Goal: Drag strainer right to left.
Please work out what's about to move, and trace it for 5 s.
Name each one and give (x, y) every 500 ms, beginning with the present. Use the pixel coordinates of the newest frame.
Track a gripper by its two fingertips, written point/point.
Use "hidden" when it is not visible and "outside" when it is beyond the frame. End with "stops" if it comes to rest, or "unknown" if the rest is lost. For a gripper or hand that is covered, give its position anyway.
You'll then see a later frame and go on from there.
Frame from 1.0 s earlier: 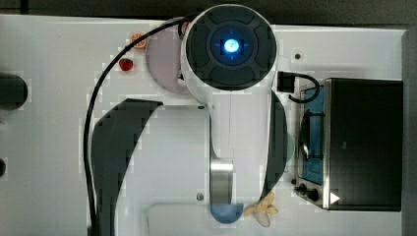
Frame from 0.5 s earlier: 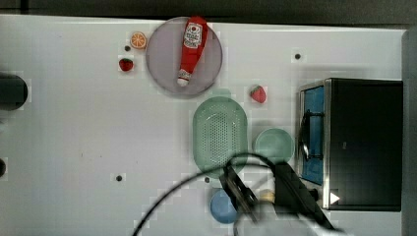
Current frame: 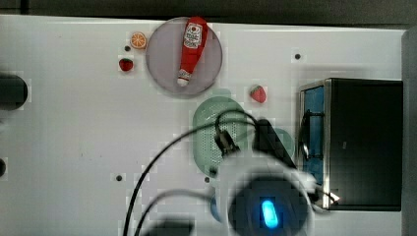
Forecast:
green oval strainer: (220, 138) (220, 138) (220, 138) (218, 138) (204, 139) (191, 139) (164, 144) (135, 145) (118, 144) (102, 143) (81, 144)
gripper: (248, 185)/(226, 147) (225, 173)/(214, 145) (214, 152)/(209, 125) (202, 158)/(199, 133) (194, 156)/(191, 129) (169, 152)/(167, 126) (143, 158)/(143, 132) (118, 157)/(117, 131) (99, 156)/(99, 130) (91, 155)/(91, 129) (68, 156)/(71, 130)

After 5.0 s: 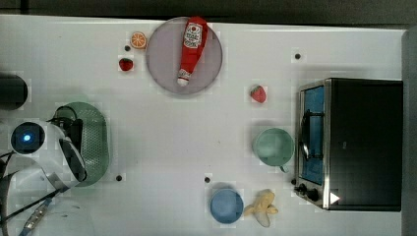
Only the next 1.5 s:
gripper: (67, 157)/(70, 131) (89, 161)/(84, 134) (127, 114)/(106, 77) (318, 132)/(298, 86)

